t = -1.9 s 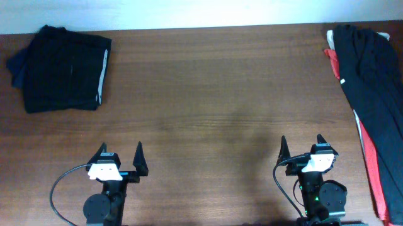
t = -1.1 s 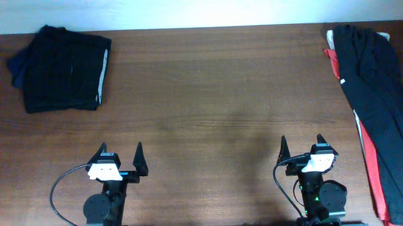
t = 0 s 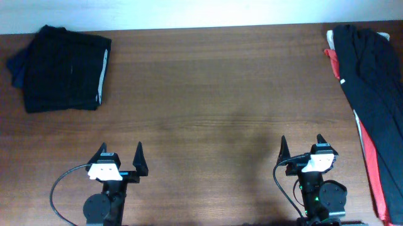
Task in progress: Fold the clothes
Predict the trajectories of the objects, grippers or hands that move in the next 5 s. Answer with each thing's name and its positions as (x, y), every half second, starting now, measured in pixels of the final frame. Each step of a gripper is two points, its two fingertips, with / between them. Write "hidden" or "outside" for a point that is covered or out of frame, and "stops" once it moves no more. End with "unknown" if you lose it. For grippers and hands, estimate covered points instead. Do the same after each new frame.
robot's right gripper: (284, 137)/(318, 135) (285, 137)/(318, 135) (284, 137)/(318, 135) (285, 137)/(318, 135) (285, 137)/(318, 135) (285, 137)/(318, 135) (275, 139)/(301, 136) (285, 122)/(316, 114) (356, 48)/(392, 53) (357, 72)/(384, 75) (362, 73)/(367, 74)

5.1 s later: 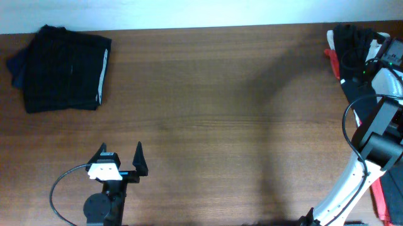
dark green T-shirt with white lettering: (378, 104) (365, 104) (240, 104) (209, 105) (209, 105) (209, 105) (209, 105) (208, 108) (209, 117) (215, 127) (215, 127)
robot's left gripper: (105, 145)/(138, 143) (105, 145)/(138, 143) (105, 145)/(138, 143) (105, 145)/(138, 143) (105, 145)/(138, 143) (105, 145)/(138, 143) (105, 145)/(138, 143) (105, 145)/(138, 143) (105, 145)/(138, 143) (105, 145)/(138, 143) (122, 136)/(156, 148)
robot's right gripper: (365, 73)/(365, 73) (326, 22)/(326, 22) (127, 107)/(132, 101) (228, 86)/(265, 78) (251, 103)/(275, 103) (246, 116)/(266, 115) (260, 117)/(265, 117) (275, 121)/(275, 121) (297, 172)/(303, 174) (284, 141)/(316, 156) (258, 131)/(285, 145)

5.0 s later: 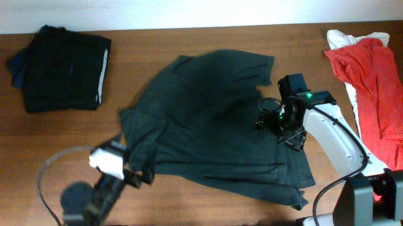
dark green T-shirt with white lettering: (215, 127) (215, 127) (215, 127) (214, 127) (212, 126) (212, 126) (211, 112) (209, 89) (208, 66) (203, 78) (196, 95)
robot's left gripper: (122, 136)/(156, 148) (139, 126)/(169, 128) (138, 132)/(165, 135) (138, 117)/(138, 117) (95, 114)/(95, 114) (96, 115)/(96, 114) (98, 114)/(98, 114) (48, 99)/(48, 99) outside (103, 44)/(103, 44) (94, 96)/(94, 96)
robot's right gripper: (258, 131)/(285, 145) (254, 133)/(281, 146) (254, 134)/(281, 146) (255, 137)/(282, 149) (264, 157)/(294, 168) (268, 163)/(284, 170) (280, 153)/(280, 153) (328, 75)/(328, 75) (308, 9)/(309, 9) (343, 49)/(343, 49) (338, 98)/(338, 98)

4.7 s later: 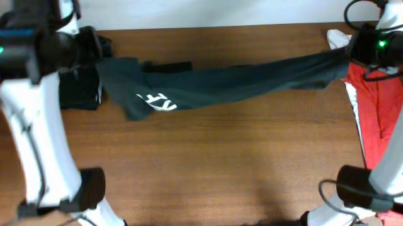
dark green T-shirt with white lettering: (201, 83) (193, 103) (188, 115) (188, 115) (196, 117) (207, 120) (215, 122) (216, 119) (218, 110) (221, 109) (217, 114)
robot's left gripper: (93, 50)/(93, 50) (104, 133)/(109, 131) (101, 146)/(129, 137) (98, 146)/(129, 137) (104, 152)/(133, 142) (164, 181)/(188, 177) (176, 194)/(180, 193) (137, 175)/(137, 175) (116, 128)/(116, 128) (133, 102)/(133, 102) (103, 123)/(103, 123)
robot's right gripper: (346, 49)/(348, 50) (320, 119)/(325, 121) (242, 153)/(265, 157) (253, 158)/(256, 159) (316, 150)/(316, 150) (325, 150)/(325, 150) (325, 150)/(325, 150) (336, 142)/(337, 142) (343, 109)/(343, 109) (334, 96)/(334, 96) (331, 115)/(331, 115)

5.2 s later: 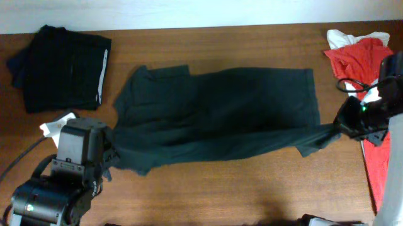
dark green T-shirt with white lettering: (215, 117) (219, 124) (220, 124) (220, 124) (220, 121) (220, 124) (220, 121) (220, 118) stops
robot's left gripper: (95, 144)/(95, 144) (103, 157)/(103, 157) (116, 146)/(116, 146) (116, 148)/(116, 148) (116, 148)/(116, 148) (111, 155)/(111, 155) (119, 141)/(119, 141) (131, 114)/(145, 107) (143, 146)/(155, 143) (136, 158)/(144, 155) (114, 157)/(122, 153)
robot's right gripper: (340, 128)/(340, 128) (339, 146)/(340, 147) (298, 153)/(327, 168) (293, 155)/(306, 163) (306, 148)/(306, 148) (322, 158)/(322, 158) (323, 149)/(324, 149) (304, 125)/(317, 133) (284, 139)/(314, 149) (288, 155)/(299, 159) (302, 152)/(306, 153)

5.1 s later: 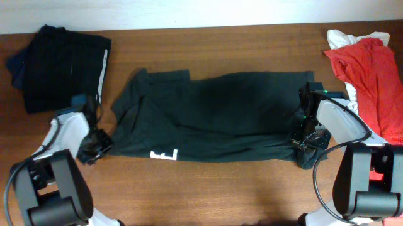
dark green T-shirt with white lettering: (219, 117) (225, 117) (217, 119) (201, 122) (195, 124) (195, 124) (195, 124) (197, 125) stops
robot's left gripper: (100, 162)/(108, 157) (118, 137)/(126, 133) (161, 144)/(166, 142) (117, 149)/(120, 146) (116, 149)/(120, 146) (116, 149)/(120, 146) (116, 149)/(120, 146) (117, 151)/(118, 150) (140, 147)/(141, 147) (84, 160)/(94, 153) (133, 162)/(139, 159)
robot's right gripper: (305, 151)/(305, 151) (332, 143)/(335, 145) (326, 142)/(336, 148) (302, 141)/(320, 152) (282, 161)/(299, 170) (277, 167)/(289, 172) (289, 167)/(289, 167) (305, 149)/(331, 161) (266, 143)/(268, 144) (265, 148)/(272, 150) (274, 148)/(276, 148)

